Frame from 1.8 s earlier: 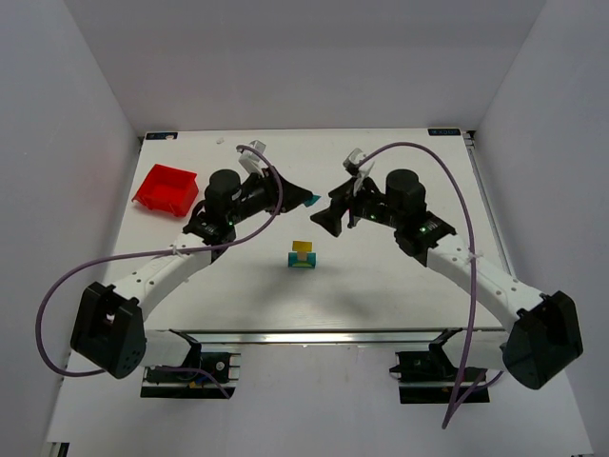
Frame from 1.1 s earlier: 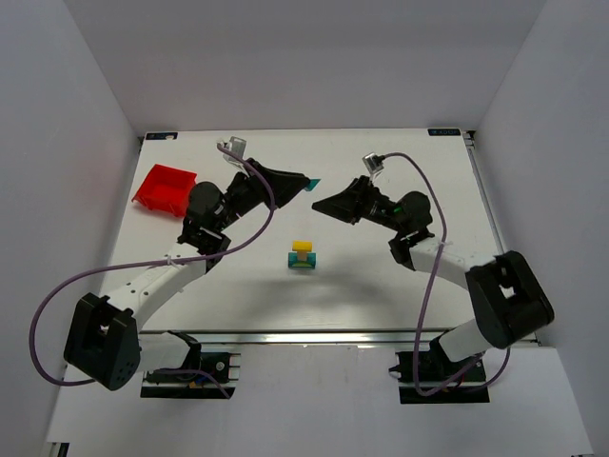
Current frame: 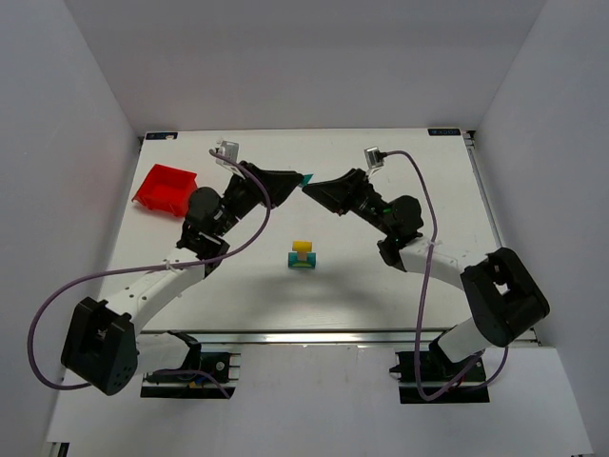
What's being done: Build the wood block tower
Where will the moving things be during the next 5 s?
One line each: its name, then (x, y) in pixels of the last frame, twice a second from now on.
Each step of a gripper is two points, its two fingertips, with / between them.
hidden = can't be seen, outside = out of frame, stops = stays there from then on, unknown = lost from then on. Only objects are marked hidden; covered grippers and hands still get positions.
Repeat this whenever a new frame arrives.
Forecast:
teal triangular roof block: (304, 179) (302, 177) (301, 174) (311, 136) (331, 103) hidden hidden (384, 252) hidden (385, 250) (383, 245)
robot's left gripper: (297, 173)/(302, 174) (294, 171)/(299, 173) (293, 171)/(298, 172) (246, 159)/(271, 159) (206, 166)/(241, 158) (200, 173)/(236, 167) (203, 177)/(238, 173) (204, 178)/(239, 174) (211, 177)/(245, 175) stops
robot's right gripper: (304, 185)/(304, 184) (300, 181)/(300, 181) (297, 178)/(297, 178) (310, 139)/(315, 135) (349, 169)/(354, 162) (394, 239)/(394, 230) (390, 256)/(388, 247) (384, 260)/(382, 244) (385, 257)/(384, 245) (386, 258)/(385, 245) (381, 242)/(380, 234)

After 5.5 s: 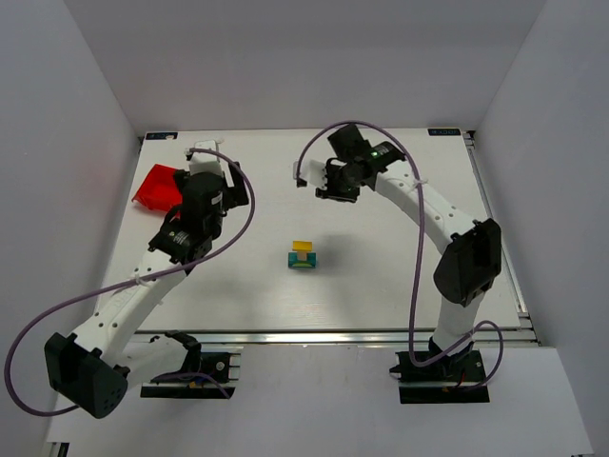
robot's left gripper: (203, 185)/(238, 180) (201, 193)/(234, 186) (187, 201)/(219, 192) stops
robot's right gripper: (337, 199)/(337, 191) (309, 228)/(308, 219) (302, 240)/(300, 232) (302, 243)/(300, 235) stops

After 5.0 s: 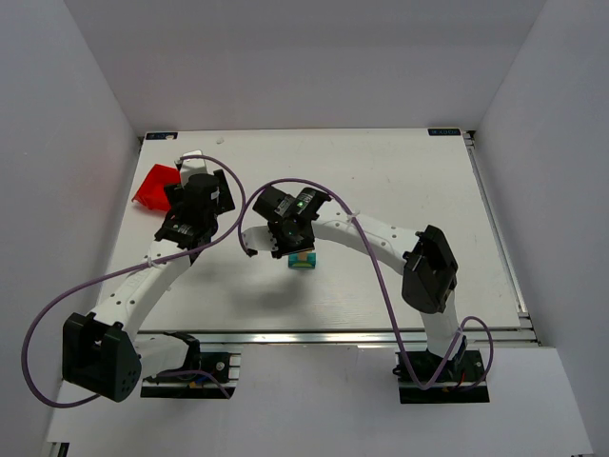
robot's right gripper: (303, 248)/(301, 239) (303, 249)/(300, 239) (302, 249)/(298, 236) (300, 248)/(296, 233) (297, 248)/(293, 231) (279, 233)/(283, 201) (318, 252)/(329, 223) (316, 253)/(322, 225) (311, 257)/(315, 232) (308, 253)/(311, 233) (307, 253)/(310, 236)

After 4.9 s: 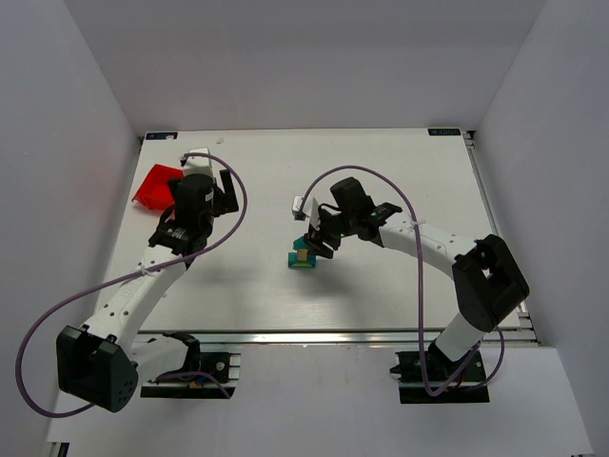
robot's right gripper: (307, 252)/(310, 234) (307, 253)/(309, 237) (305, 252)/(307, 237) (305, 253)/(306, 241) (304, 254)/(306, 240) (300, 252)/(303, 232) (295, 253)/(298, 232) (293, 250)/(297, 230) (293, 248)/(298, 228) (292, 249)/(296, 229) (292, 249)/(298, 220)

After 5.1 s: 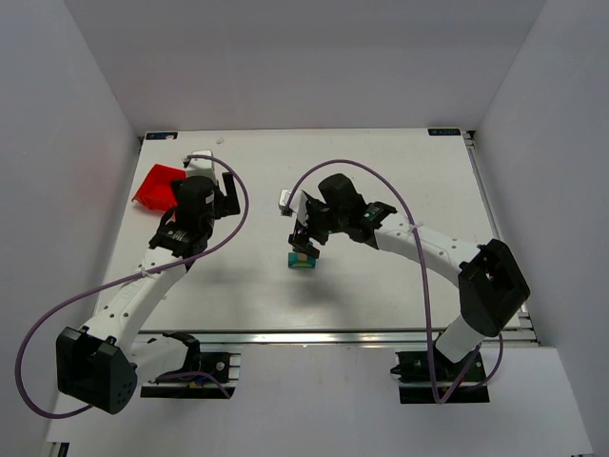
robot's left gripper: (198, 197)/(231, 194) (198, 197)/(231, 194) (198, 197)/(231, 194) (199, 197)/(232, 194) (200, 197)/(232, 194) (200, 197)/(233, 194) (200, 197)/(233, 194) (201, 197)/(233, 194) (202, 197)/(234, 195) (199, 195)/(231, 184) (190, 216)/(221, 201)
robot's right gripper: (293, 249)/(299, 221) (304, 256)/(310, 228) (308, 256)/(315, 229) (308, 252)/(316, 225) (308, 253)/(316, 225) (310, 255)/(318, 228) (309, 253)/(318, 226) (310, 253)/(318, 226) (308, 250)/(317, 221) (336, 227)/(364, 217) (359, 226)/(390, 226)

